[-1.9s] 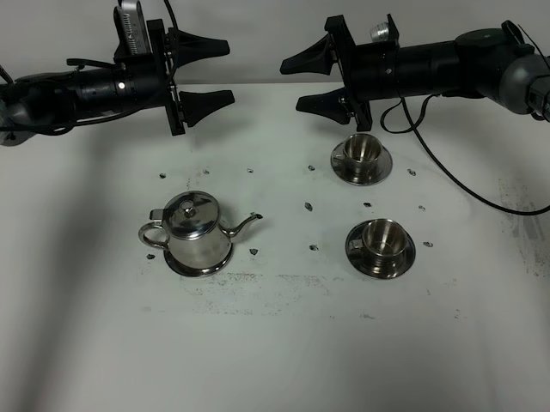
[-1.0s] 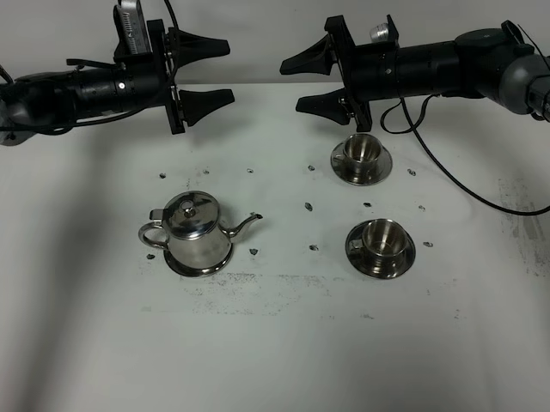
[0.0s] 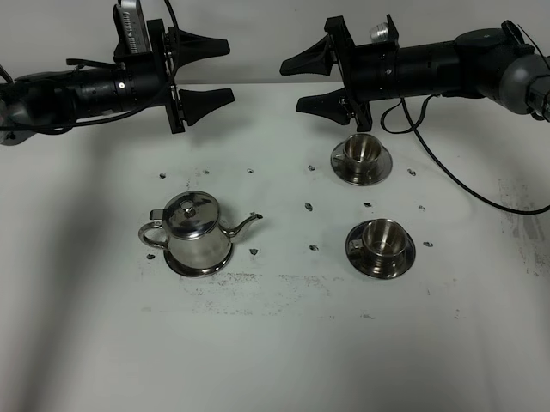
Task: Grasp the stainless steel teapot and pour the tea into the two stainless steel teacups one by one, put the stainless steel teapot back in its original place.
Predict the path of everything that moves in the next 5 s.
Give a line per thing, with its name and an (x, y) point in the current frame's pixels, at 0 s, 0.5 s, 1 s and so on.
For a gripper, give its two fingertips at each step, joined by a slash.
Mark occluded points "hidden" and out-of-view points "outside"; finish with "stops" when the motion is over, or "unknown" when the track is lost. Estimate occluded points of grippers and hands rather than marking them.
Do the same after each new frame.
left gripper: (229, 47)/(234, 95) (229, 46)/(234, 94) (228, 48)/(232, 95) (224, 53)/(226, 100) (220, 59)/(220, 104) (208, 55)/(200, 96) (183, 40)/(161, 73) (166, 31)/(135, 58) (159, 29)/(126, 54) (152, 27)/(117, 50) (152, 27)/(117, 50)
right gripper: (280, 69)/(297, 105) (280, 70)/(297, 105) (282, 70)/(299, 105) (292, 74)/(308, 106) (301, 77)/(318, 107) (330, 72)/(351, 96) (384, 57)/(415, 71) (414, 49)/(451, 58) outside outside outside

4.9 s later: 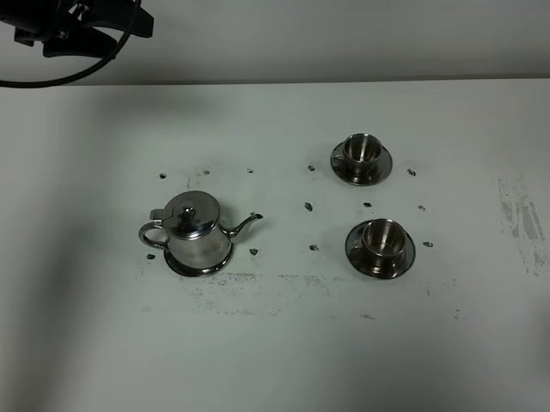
left gripper: (152, 27)/(117, 50) (152, 27)/(117, 50) (152, 27)/(117, 50) (152, 27)/(117, 50) (152, 27)/(117, 50) (152, 28)/(116, 49) (152, 30)/(116, 49) (152, 30)/(116, 49) (175, 60)/(145, 75) (198, 92)/(174, 103) (201, 116)/(172, 119)

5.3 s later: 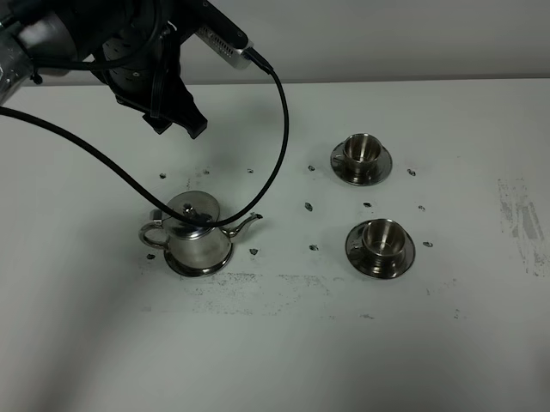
left gripper: (199, 131)/(165, 128) (146, 178)/(103, 170) (153, 196)/(118, 185) (161, 207)/(128, 195) (166, 217)/(134, 204) (167, 218)/(134, 206) (164, 226)/(134, 212) (167, 233)/(136, 218) (169, 231)/(137, 216) (171, 230)/(139, 215) (166, 228)/(133, 213)

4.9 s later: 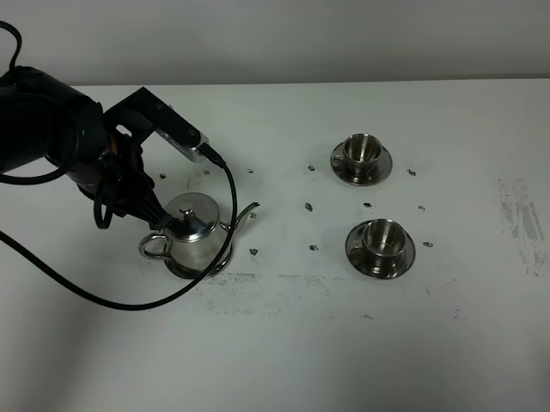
left gripper: (167, 225)/(133, 211) (163, 242)/(132, 225) (162, 246)/(131, 229) (170, 254)/(137, 237) (168, 263)/(135, 246) (175, 265)/(135, 261) (179, 280)/(139, 282) (170, 299)/(135, 301) (161, 281)/(133, 287) (172, 271)/(145, 279) (184, 265)/(157, 273)

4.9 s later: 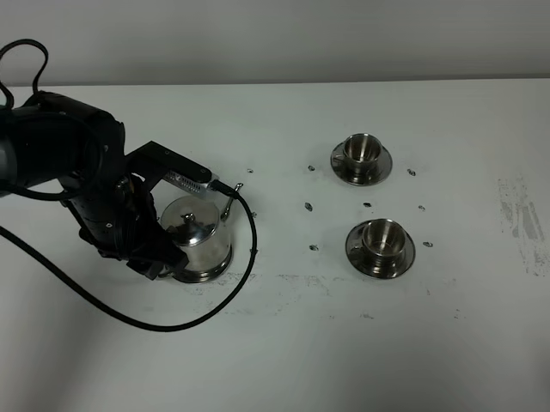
left gripper: (183, 265)/(156, 275) (187, 263)/(158, 268) (197, 262)/(168, 269) (198, 263)/(173, 269) (200, 260)/(174, 268) (203, 256)/(177, 265) (205, 254)/(179, 263) (199, 260)/(173, 266) (191, 264)/(167, 269) (194, 264)/(169, 268) (202, 265)/(175, 269)

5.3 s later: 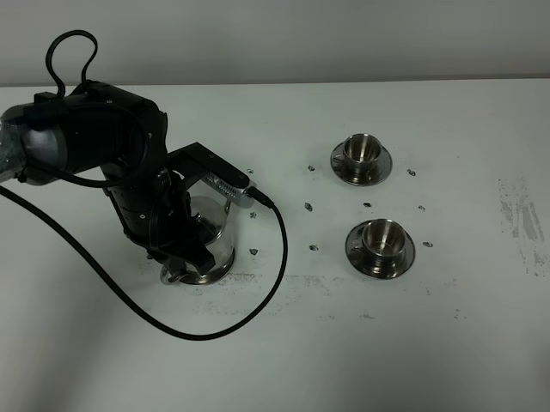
stainless steel teapot: (199, 236) (199, 236) (196, 229) (197, 206) (203, 168) (215, 141) (252, 124) (266, 118) (284, 112) (290, 108) (292, 104)
left gripper: (209, 268)/(181, 272) (212, 266)/(182, 272) (213, 254)/(179, 261) (204, 232)/(174, 233) (181, 198)/(168, 189) (164, 170)/(174, 157) (186, 145)/(206, 132) (202, 143)/(222, 126) (224, 142)/(243, 120) (229, 139)/(250, 114) (227, 134)/(252, 109)

